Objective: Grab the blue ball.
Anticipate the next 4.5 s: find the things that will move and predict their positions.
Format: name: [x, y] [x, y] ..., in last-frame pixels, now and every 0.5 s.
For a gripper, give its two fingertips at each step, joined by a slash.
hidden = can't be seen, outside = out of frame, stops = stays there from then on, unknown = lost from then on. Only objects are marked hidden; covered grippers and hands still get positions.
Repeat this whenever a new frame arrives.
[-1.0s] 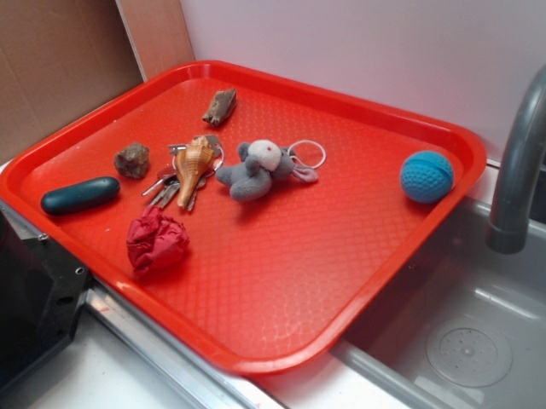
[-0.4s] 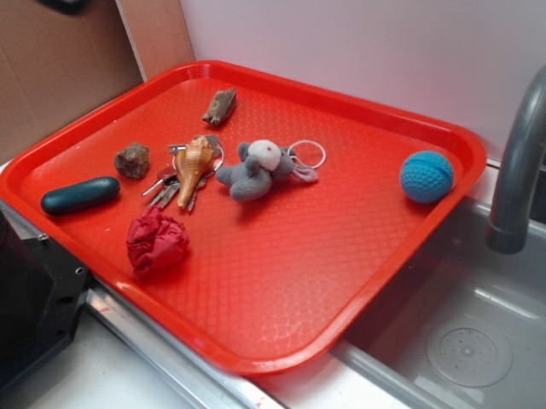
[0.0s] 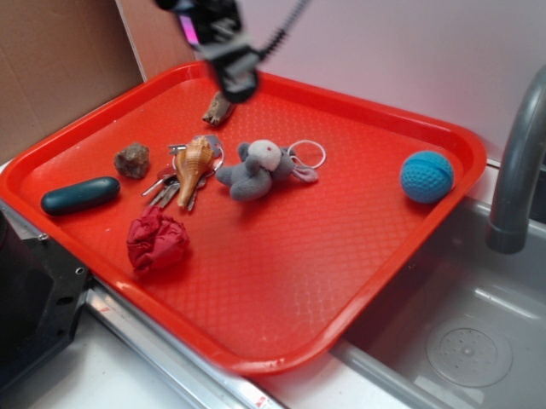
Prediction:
blue dimpled ball: [427, 177] [427, 177] [427, 177] [427, 177] [427, 177] [427, 177] [427, 177] [424, 180] [411, 193] [392, 188]
robot's right gripper: [204, 48]/[234, 83] [335, 97]/[343, 142] [380, 143]/[376, 190] [372, 188]/[372, 246] [339, 141]/[357, 190] [340, 114]/[360, 157] [365, 125]/[383, 169] [430, 160]/[441, 205] [415, 185]/[416, 221] [384, 173]/[389, 198]

